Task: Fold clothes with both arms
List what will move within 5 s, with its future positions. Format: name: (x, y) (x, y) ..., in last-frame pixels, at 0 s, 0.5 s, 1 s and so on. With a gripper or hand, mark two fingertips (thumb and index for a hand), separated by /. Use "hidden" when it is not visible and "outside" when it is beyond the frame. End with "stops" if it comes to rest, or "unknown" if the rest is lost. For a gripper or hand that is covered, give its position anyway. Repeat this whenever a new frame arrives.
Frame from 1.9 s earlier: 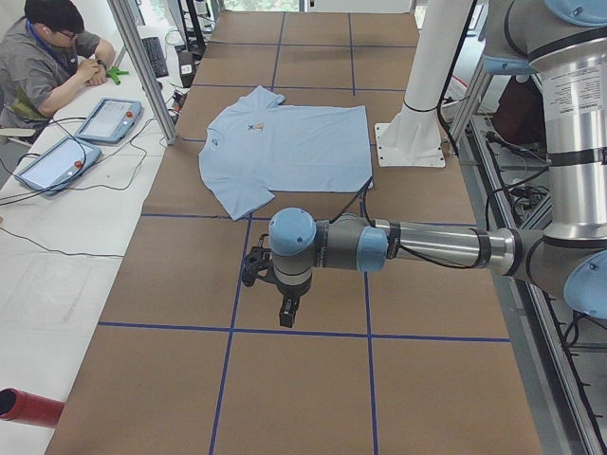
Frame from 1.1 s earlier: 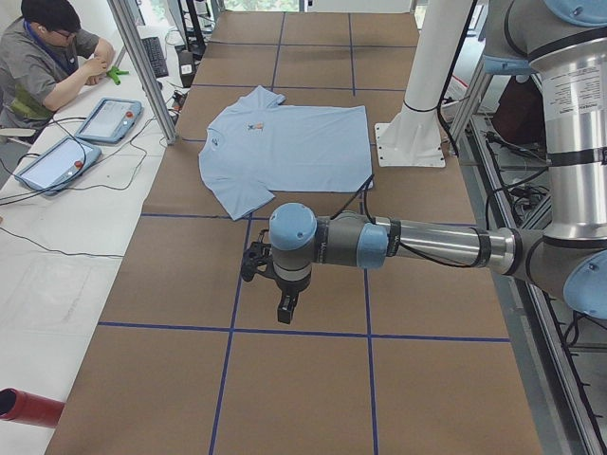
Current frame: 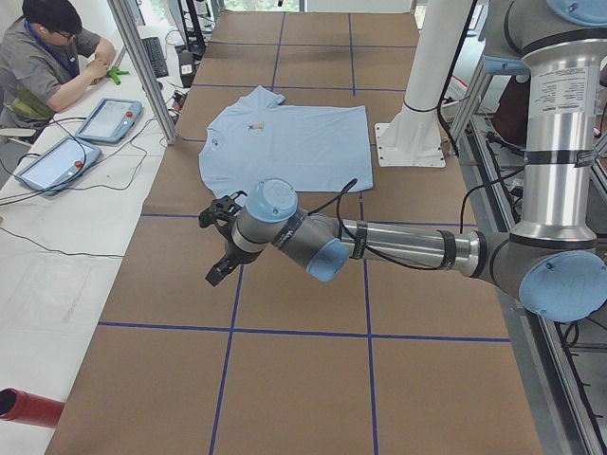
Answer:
human hand on the left: (102, 62)/(107, 66) (102, 61)/(107, 66) (96, 61)/(102, 66) stops
robot's left gripper: (216, 281)/(241, 258) (212, 275)/(239, 254) (212, 274)/(239, 252) stops
robot's right gripper: (279, 10)/(275, 2) (262, 43)/(261, 35) (252, 77)/(252, 70) (257, 91)/(257, 84) (259, 93)/(259, 87) (258, 91)/(258, 91) (251, 92)/(251, 92) (250, 106)/(250, 106) (249, 115)/(250, 115) (246, 116)/(246, 116) (239, 115)/(243, 113)

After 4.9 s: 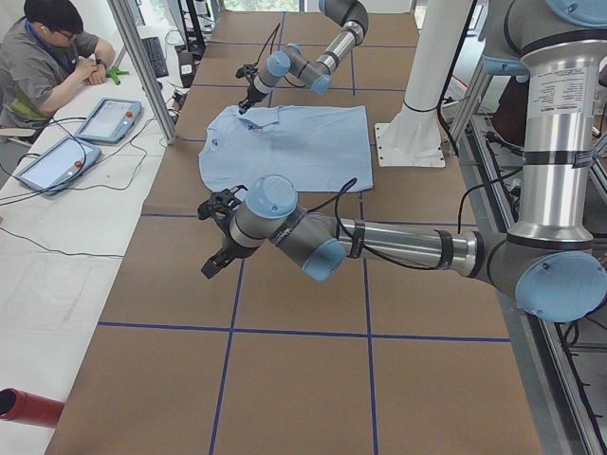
robot's left gripper: (210, 272)/(237, 251) (202, 256)/(230, 237) (208, 218)/(223, 196) (227, 203)/(231, 187) (234, 215)/(235, 203) (231, 221)/(233, 210) (233, 221)/(235, 210) (238, 220)/(240, 210) (239, 215)/(239, 213) (237, 195)/(237, 194) (243, 169)/(243, 168)
robot's right gripper: (241, 115)/(243, 114) (232, 111)/(242, 103) (233, 74)/(238, 64) (240, 28)/(240, 19) (243, 23)/(242, 13) stops

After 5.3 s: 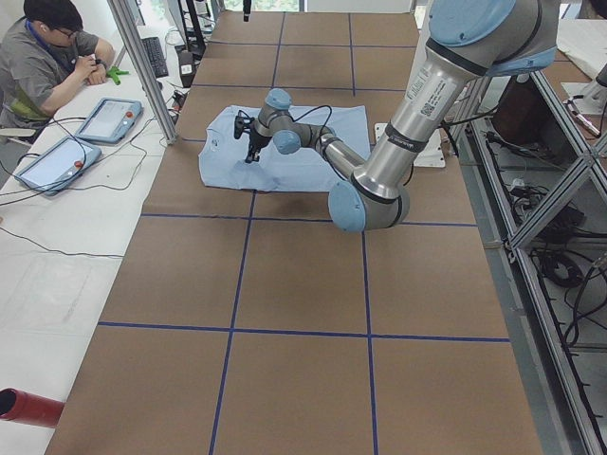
human hand on the left: (91, 57)/(96, 63) (91, 57)/(96, 63) (91, 57)/(96, 62) (92, 56)/(97, 62) (93, 56)/(99, 62) (90, 54)/(96, 60) (81, 49)/(88, 56) (81, 50)/(88, 58) (92, 58)/(98, 64) stops
robot's left gripper: (248, 162)/(248, 162) (248, 165)/(248, 158) (263, 151)/(268, 133) (299, 152)/(302, 132) (344, 166)/(343, 145) (370, 182)/(366, 168) (371, 187)/(368, 176) (370, 187)/(368, 180) (369, 183)/(368, 183) (367, 176)/(367, 176) (362, 170)/(362, 170)
robot's right gripper: (247, 24)/(246, 15) (249, 30)/(248, 20) (265, 46)/(265, 38) (307, 69)/(310, 62) (339, 86)/(343, 80) (346, 89)/(349, 83) (346, 89)/(349, 83) (346, 89)/(349, 84) (348, 93)/(352, 88) (355, 98)/(359, 93) (360, 107)/(363, 103)

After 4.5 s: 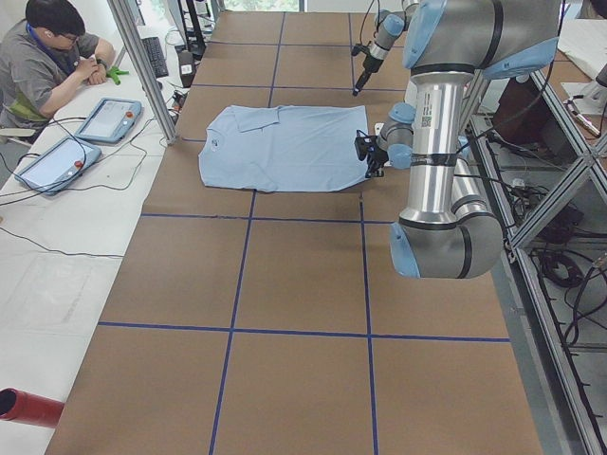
robot's left gripper: (367, 177)/(367, 176) (363, 170)/(363, 170) (362, 170)/(361, 169) (362, 170)/(361, 170) (361, 170)/(361, 170) (365, 159)/(365, 159) (381, 121)/(381, 120) (344, 111)/(344, 111) (285, 131)/(285, 131) (257, 152)/(257, 151) (243, 168)/(243, 167)
robot's right gripper: (354, 97)/(358, 93) (360, 106)/(363, 101) (359, 111)/(362, 108) (359, 110)/(361, 107) (360, 109)/(360, 109) (363, 95)/(363, 94) (366, 62)/(366, 62) (339, 53)/(339, 53) (295, 59)/(295, 58) (261, 77)/(261, 77) (252, 91)/(252, 90)

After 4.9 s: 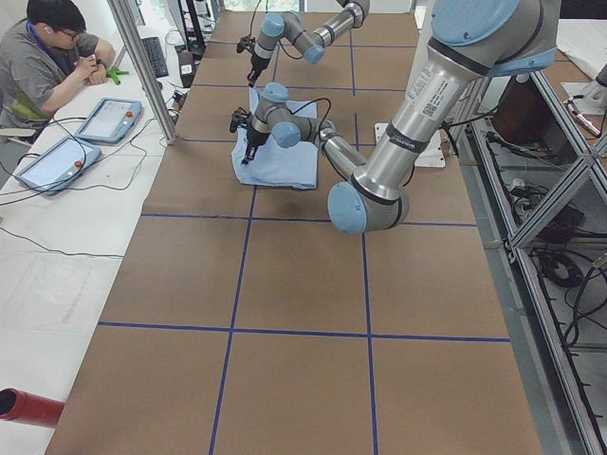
light blue T-shirt: (276, 145) (276, 146) (275, 146) (275, 147) (275, 147) (275, 147) (275, 147) (275, 147) (271, 151) (263, 160) (245, 170)
robot's left gripper: (245, 164)/(245, 164) (238, 173)/(238, 172) (236, 173)/(237, 170) (253, 174)/(260, 157) (295, 187)/(299, 168) (308, 189)/(310, 177) (307, 189)/(308, 178) (307, 189)/(308, 184) (303, 187)/(303, 187) (258, 203)/(258, 203) (197, 205)/(197, 205)
robot's right gripper: (252, 89)/(252, 88) (256, 97)/(256, 96) (256, 100)/(258, 97) (251, 90)/(256, 80) stops

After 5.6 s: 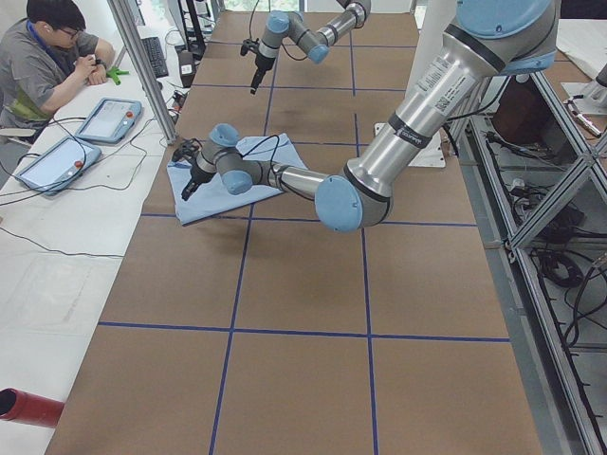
robot's left gripper: (186, 198)/(192, 192) (194, 192)/(207, 176) (197, 192)/(209, 176) stops
robot's right gripper: (253, 96)/(259, 86) (249, 119)/(256, 112) (254, 136)/(258, 130) (260, 140)/(263, 136) stops

